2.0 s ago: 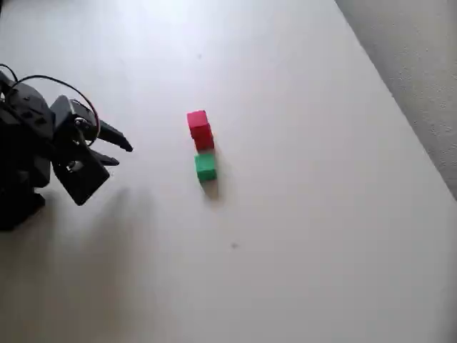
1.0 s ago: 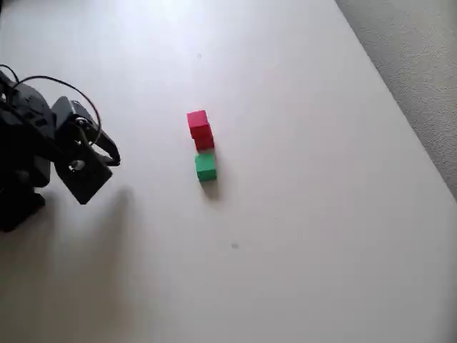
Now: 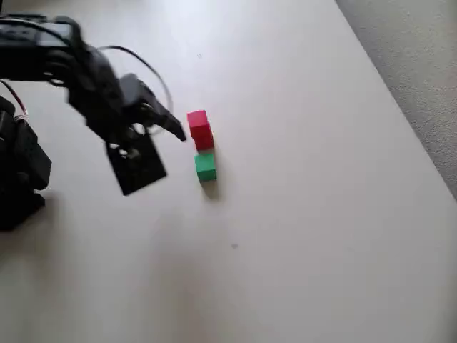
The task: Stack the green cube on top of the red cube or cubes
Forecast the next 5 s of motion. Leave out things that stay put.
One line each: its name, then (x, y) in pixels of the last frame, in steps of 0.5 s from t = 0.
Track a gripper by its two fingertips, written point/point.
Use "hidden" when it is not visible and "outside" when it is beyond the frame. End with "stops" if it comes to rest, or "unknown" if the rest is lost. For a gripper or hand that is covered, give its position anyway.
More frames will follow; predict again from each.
green cube: (206, 167) (206, 167) (205, 165) (202, 159) (200, 153) (195, 122) (190, 98) (193, 101) (195, 106) (195, 108) (195, 109)
black robot gripper: (184, 140)/(151, 156) (211, 156)/(183, 171) (219, 158)/(192, 171) (216, 155)/(192, 165) (213, 152)/(191, 159) (207, 121)/(186, 128) (203, 97)/(181, 104) (204, 99)/(184, 106) (207, 103)/(186, 111) (208, 101)/(184, 108) (208, 96)/(180, 103)

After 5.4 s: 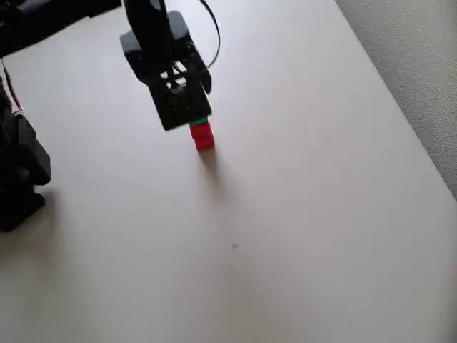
black robot gripper: (208, 92)/(178, 99) (175, 106)/(156, 111) (141, 120)/(133, 124) (124, 142)/(122, 144) (126, 155)/(124, 157) stops

